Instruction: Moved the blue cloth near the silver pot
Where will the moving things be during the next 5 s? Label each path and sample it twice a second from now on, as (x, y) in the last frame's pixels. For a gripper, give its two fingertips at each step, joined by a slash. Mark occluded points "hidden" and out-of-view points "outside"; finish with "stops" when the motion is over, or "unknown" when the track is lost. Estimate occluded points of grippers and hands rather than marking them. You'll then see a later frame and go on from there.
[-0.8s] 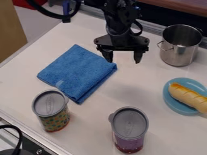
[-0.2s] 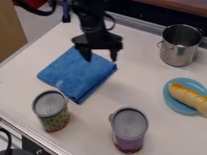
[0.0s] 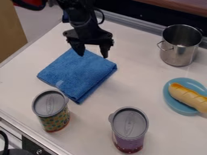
blue cloth: (78, 73) (78, 73) (78, 73) (78, 73) (88, 70) (102, 66) (110, 62) (115, 58) (117, 56) stops
black robot gripper: (81, 56)/(105, 58) (73, 58)/(82, 60) (68, 66)/(72, 68) (68, 74)/(71, 74) (79, 72)/(82, 72) (94, 68)/(97, 69) (102, 64)/(105, 64) (108, 59)/(111, 59) (112, 55)/(115, 55) (112, 46)/(121, 46) (106, 39)/(127, 40)

